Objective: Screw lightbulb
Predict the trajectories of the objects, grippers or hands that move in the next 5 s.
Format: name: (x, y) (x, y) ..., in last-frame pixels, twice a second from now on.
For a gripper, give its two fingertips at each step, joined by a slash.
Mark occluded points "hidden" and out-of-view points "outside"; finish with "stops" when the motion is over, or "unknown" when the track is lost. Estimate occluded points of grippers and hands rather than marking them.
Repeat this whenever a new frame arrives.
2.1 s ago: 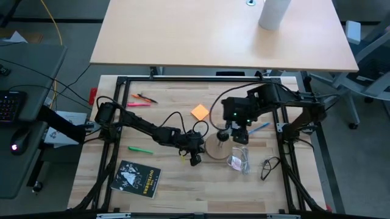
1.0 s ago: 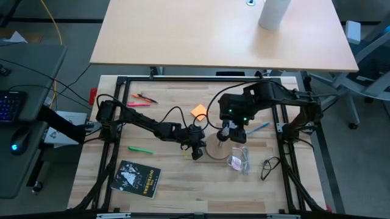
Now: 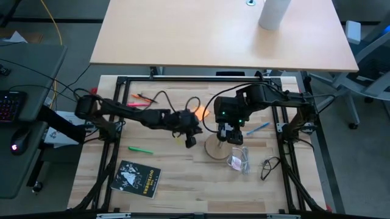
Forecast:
robot's left gripper: (201, 130)/(202, 132) (207, 125)/(207, 127) (209, 127)/(209, 130) (209, 127)/(209, 130) (209, 127)/(209, 130) (208, 127)/(208, 129) (208, 127)/(208, 129) (208, 127)/(208, 129) (208, 126)/(208, 129) (206, 125)/(206, 128) (203, 121)/(203, 123)
robot's right gripper: (227, 138)/(227, 127) (227, 138)/(227, 127) (227, 138)/(227, 126) (227, 139)/(227, 125) (227, 139)/(227, 124) (227, 141)/(227, 124) (227, 141)/(227, 124) (229, 141)/(229, 124) (236, 136)/(236, 119) (238, 120)/(245, 104) (244, 137)/(245, 127)

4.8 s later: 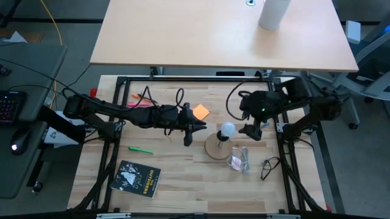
robot's left gripper: (206, 124)/(206, 126) (198, 118)/(198, 119) (208, 134)/(208, 134) (209, 127)/(209, 127) (210, 128)/(210, 128) (212, 139)/(212, 139) (214, 136)/(214, 136) (213, 143)/(213, 143) (229, 147)/(229, 147) (229, 140)/(229, 140) (228, 138)/(228, 138)
robot's right gripper: (240, 132)/(244, 116) (252, 135)/(252, 135) (237, 132)/(237, 132) (233, 129)/(233, 129) (234, 129)/(234, 129) (234, 129)/(234, 129) (233, 126)/(233, 126) (234, 126)/(234, 126) (234, 127)/(234, 127) (232, 127)/(232, 127) (231, 127)/(231, 127)

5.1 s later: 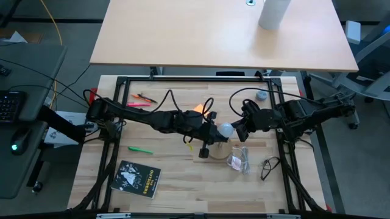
white light bulb: (225, 131) (225, 130) (224, 130) (225, 130) (226, 130) (230, 131) (234, 132) (235, 132) (234, 131) (234, 130) (237, 130)
robot's left gripper: (228, 138)/(228, 138) (228, 135)/(228, 135) (227, 134)/(227, 134) (227, 133)/(227, 133) (226, 132)/(226, 132) (224, 131)/(224, 131) (221, 119)/(221, 119) (215, 115)/(215, 115) (193, 97)/(193, 97) (186, 97)/(186, 97) (183, 91)/(183, 91)
robot's right gripper: (231, 127)/(231, 127) (231, 128)/(231, 128) (231, 129)/(231, 129) (231, 131)/(231, 131) (232, 131)/(232, 131) (233, 133)/(233, 133) (228, 135)/(228, 135) (235, 135)/(235, 135) (248, 145)/(250, 144) (233, 133)/(241, 132) (229, 134)/(238, 133)

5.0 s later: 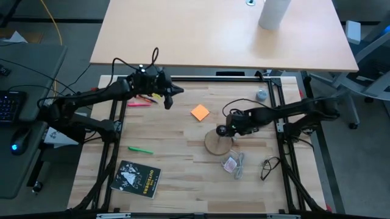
white light bulb: (237, 130) (243, 130) (240, 118) (238, 106) (225, 112) (223, 121) stops
robot's left gripper: (183, 91)/(183, 91) (183, 86)/(183, 86) (184, 82)/(184, 82) (185, 74)/(185, 74) (188, 75)/(188, 75) (187, 72)/(187, 72) (190, 77)/(190, 77) (190, 83)/(190, 83) (192, 97)/(192, 97) (188, 97)/(188, 97) (186, 99)/(186, 99)
robot's right gripper: (229, 134)/(238, 133) (233, 129)/(242, 127) (235, 128)/(241, 127) (230, 108)/(236, 107) (217, 115)/(220, 111) (217, 126)/(221, 121) (219, 127)/(224, 122) (222, 121)/(227, 117) (219, 124)/(224, 120) (220, 125)/(226, 120) (218, 122)/(223, 118)

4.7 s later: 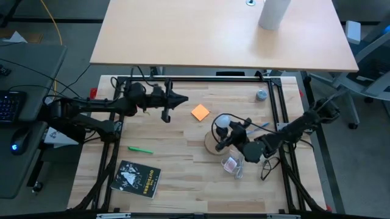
robot's left gripper: (188, 98)/(188, 98) (184, 100)/(184, 100) (183, 100)/(183, 100) (183, 100)/(183, 100) (187, 99)/(187, 99) (197, 95)/(197, 100) (197, 95)/(197, 101) (198, 97)/(198, 104) stops

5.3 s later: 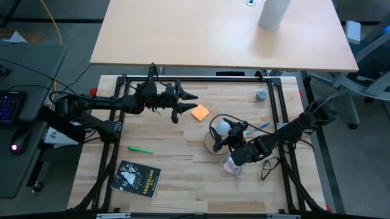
robot's left gripper: (198, 98)/(198, 105) (197, 96)/(197, 103) (194, 91)/(194, 97) (194, 92)/(194, 98) (192, 90)/(192, 97) (185, 87)/(185, 93) (183, 87)/(182, 94) (183, 87)/(182, 94) (183, 87)/(182, 94) (183, 89)/(182, 94) (191, 115)/(191, 115)
robot's right gripper: (212, 127)/(223, 119) (212, 128)/(223, 119) (216, 125)/(227, 116) (213, 124)/(224, 116) (212, 125)/(222, 116) (207, 127)/(216, 117) (212, 130)/(222, 120) (214, 133)/(225, 122) (221, 135)/(232, 124) (231, 135)/(238, 127) (233, 130)/(233, 130)

